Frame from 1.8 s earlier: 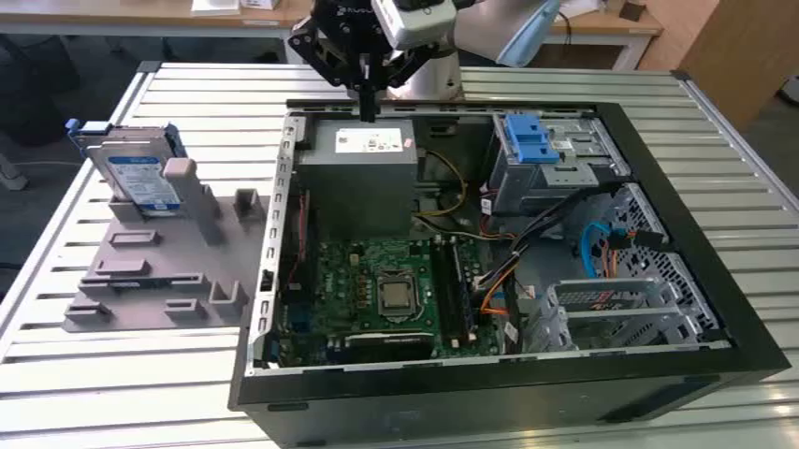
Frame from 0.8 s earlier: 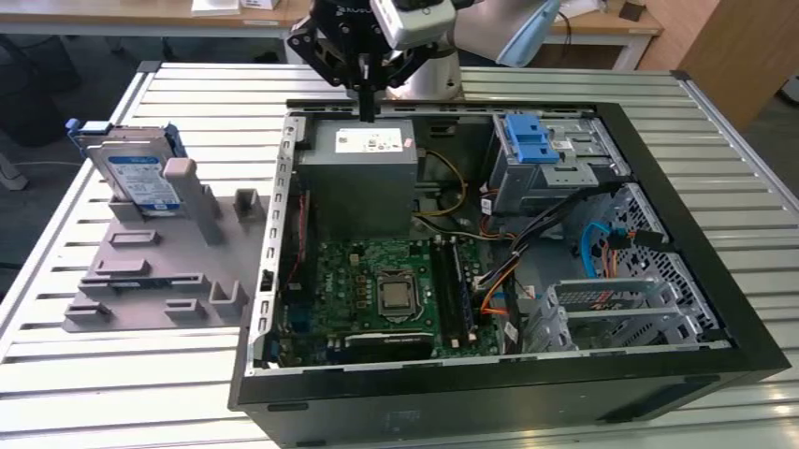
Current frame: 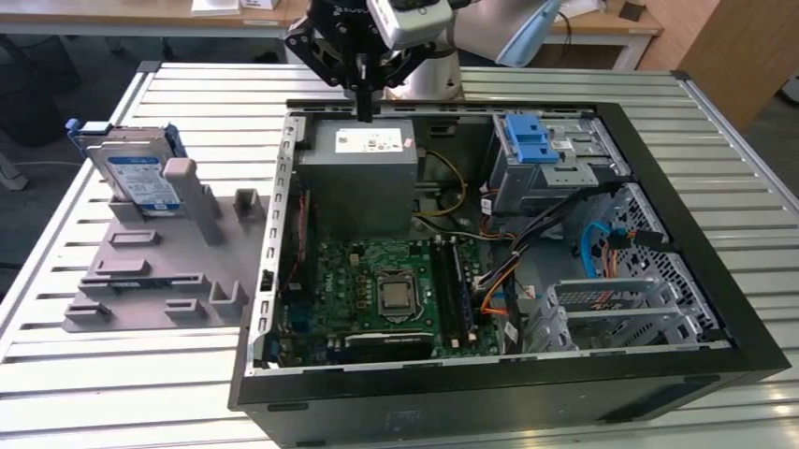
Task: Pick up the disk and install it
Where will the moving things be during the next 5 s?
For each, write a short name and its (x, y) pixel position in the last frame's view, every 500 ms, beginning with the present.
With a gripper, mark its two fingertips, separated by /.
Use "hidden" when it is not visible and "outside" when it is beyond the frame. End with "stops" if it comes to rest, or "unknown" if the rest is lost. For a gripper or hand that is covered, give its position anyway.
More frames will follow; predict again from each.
gripper: (368, 119)/(368, 119) (367, 119)/(367, 119) (361, 119)/(361, 119) (360, 119)/(359, 119) (356, 119)/(356, 119) (347, 119)/(347, 119) (337, 117)/(336, 117) (325, 114)/(324, 114) (309, 112)/(309, 112) (295, 111)/(294, 111) (284, 111)/(283, 111)

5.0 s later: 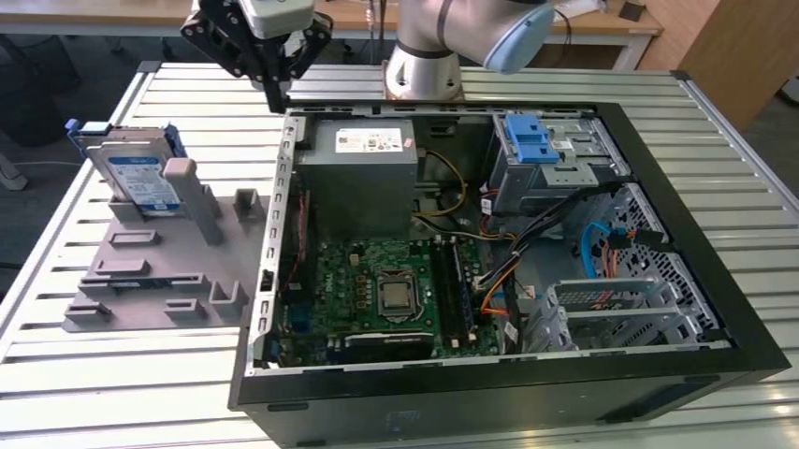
gripper: (284, 111)/(283, 111) (274, 110)/(273, 110) (263, 110)/(262, 110) (251, 109)/(250, 109) (239, 109)/(238, 109) (224, 108)/(223, 108) (209, 106)/(208, 106) (198, 105)/(198, 105) (190, 106)/(189, 106) (184, 107)/(183, 107) (180, 107)/(179, 107)

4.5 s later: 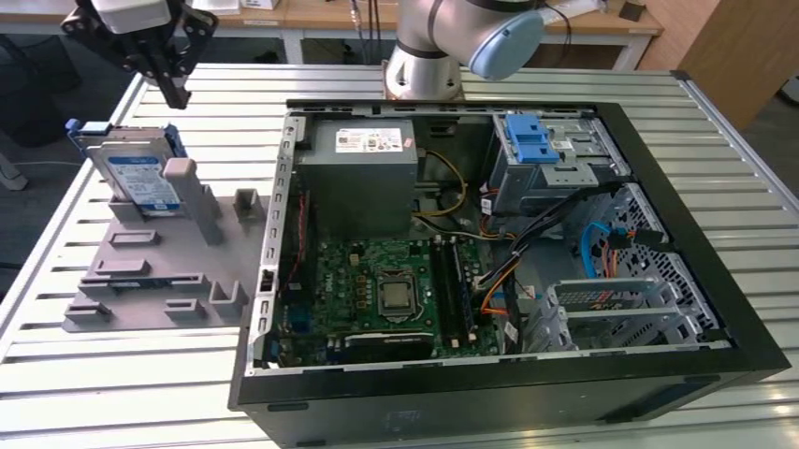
gripper: (184, 107)/(183, 107) (180, 107)/(179, 107) (166, 108)/(166, 108) (155, 108)/(154, 108) (143, 107)/(143, 107) (132, 107)/(131, 107) (119, 107)/(118, 107) (107, 107)/(106, 107) (97, 106)/(96, 106) (88, 106)/(88, 106) (82, 106)/(81, 106)

